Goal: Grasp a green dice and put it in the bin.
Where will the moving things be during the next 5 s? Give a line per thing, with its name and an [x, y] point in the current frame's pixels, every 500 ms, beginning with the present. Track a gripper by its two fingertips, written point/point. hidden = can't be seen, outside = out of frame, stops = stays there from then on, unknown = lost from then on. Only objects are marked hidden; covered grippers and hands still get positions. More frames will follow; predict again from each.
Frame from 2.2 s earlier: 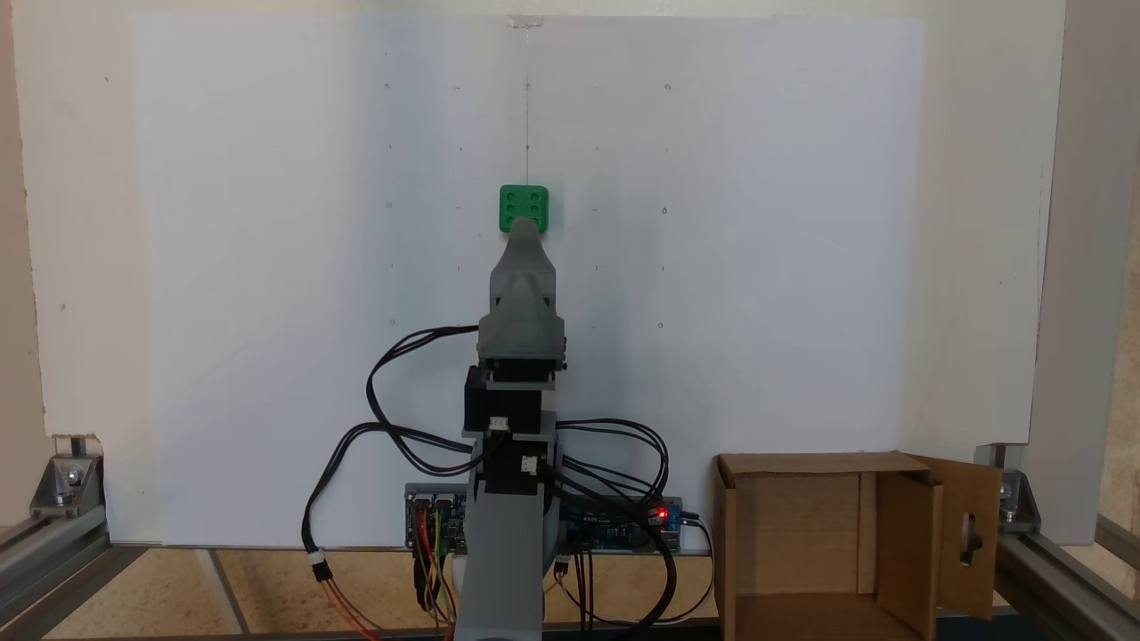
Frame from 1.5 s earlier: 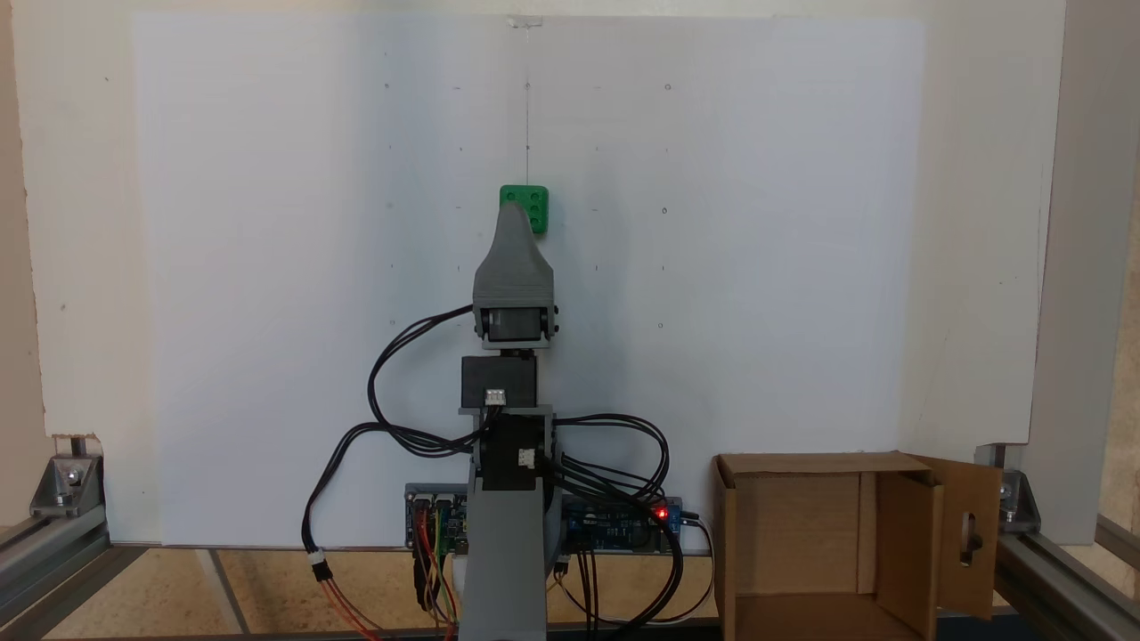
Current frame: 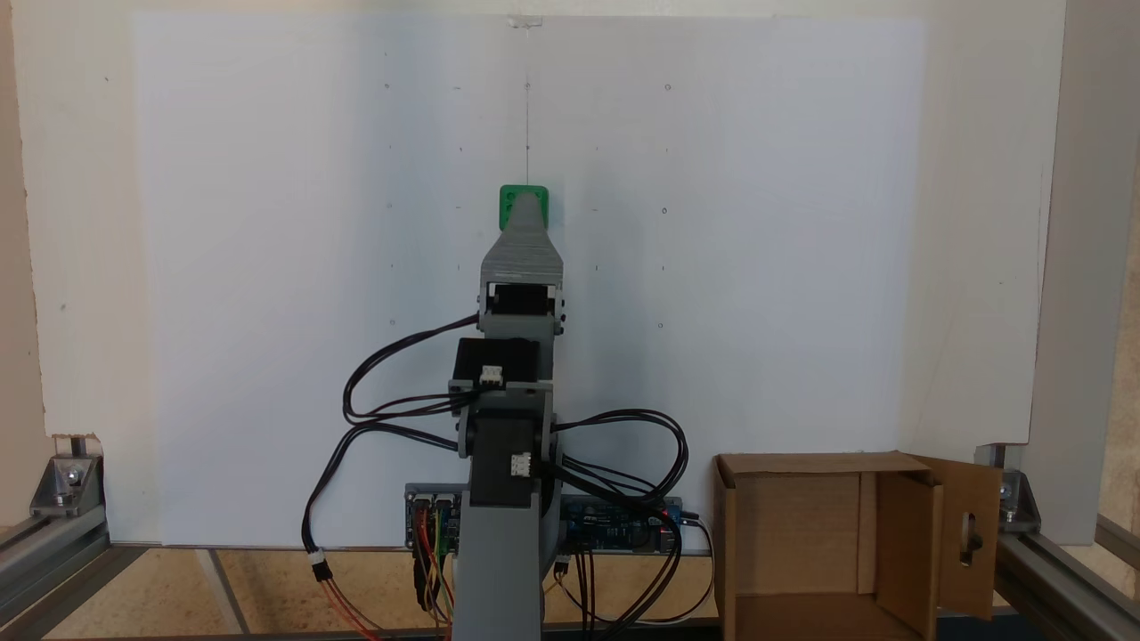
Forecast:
gripper: [528, 184]/[525, 239] [524, 228]/[518, 294] [525, 195]/[517, 269] [525, 174]/[517, 248] [519, 161]/[513, 234] [520, 154]/[514, 225] [522, 153]/[516, 223] [525, 157]/[518, 225] [532, 160]/[523, 228] [539, 164]/[529, 230] [537, 197]/[532, 229]

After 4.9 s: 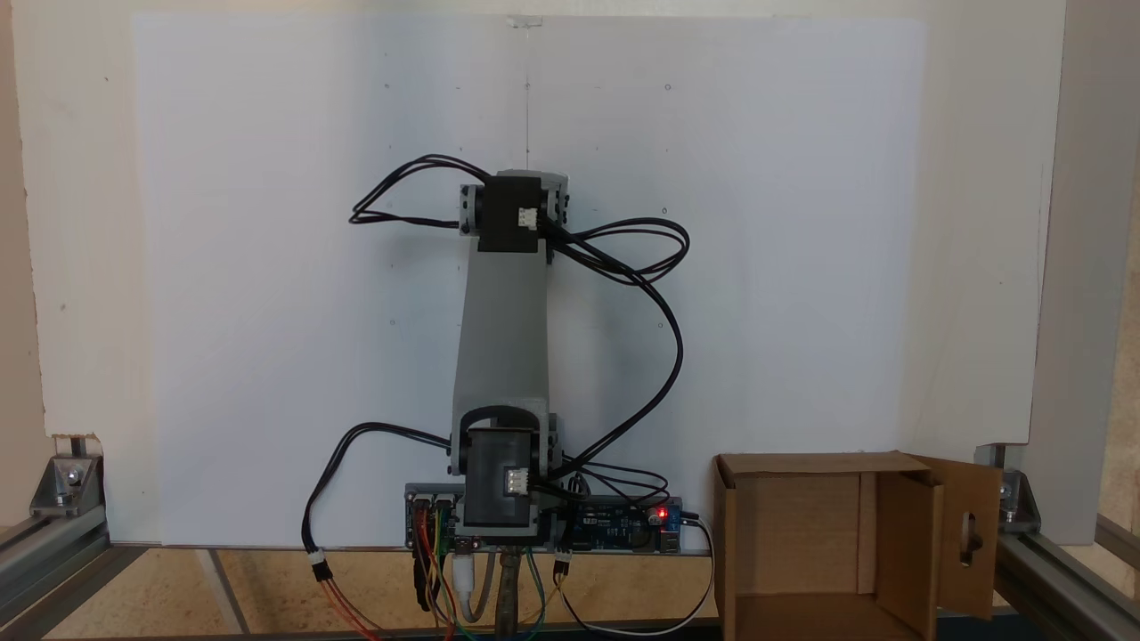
green dice: hidden hidden hidden [821, 434] [818, 485] [814, 548] [799, 559] stops
gripper: [537, 189]/[531, 229] [542, 189]/[536, 223] [583, 212]/[569, 249] [862, 368]/[823, 385] [883, 537]/[841, 537] [858, 562]/[820, 560] [894, 559]/[816, 556] [950, 350]/[855, 368] [592, 65]/[564, 139] [523, 102]/[512, 150] [532, 154]/[522, 172]

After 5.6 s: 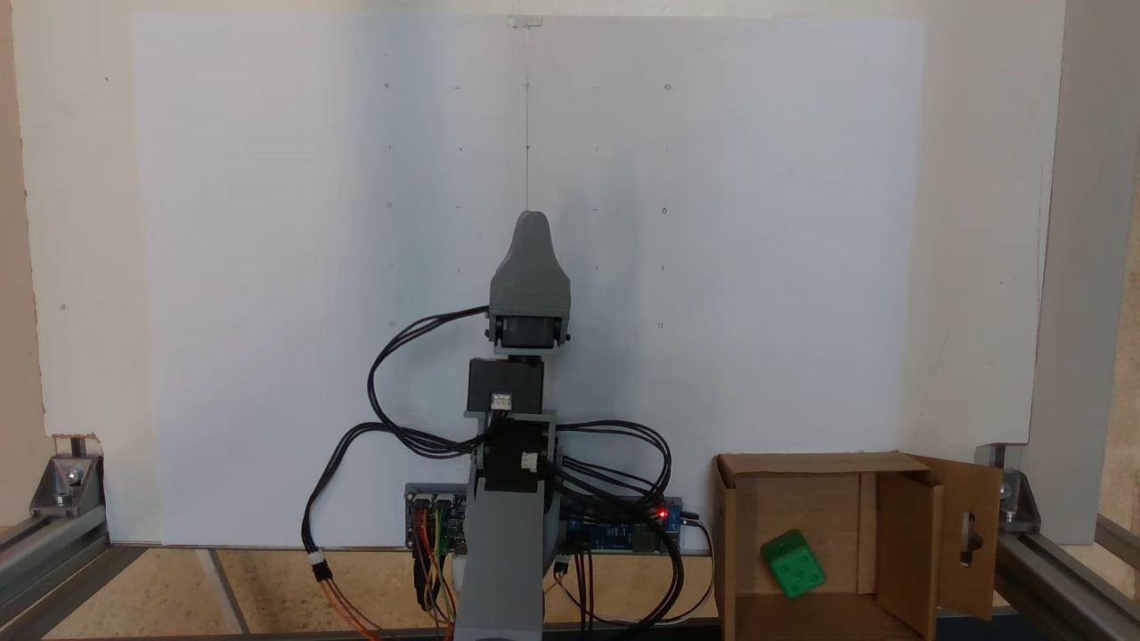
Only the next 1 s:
gripper: [536, 216]/[526, 217] [534, 242]/[525, 232] [532, 243]/[523, 233]

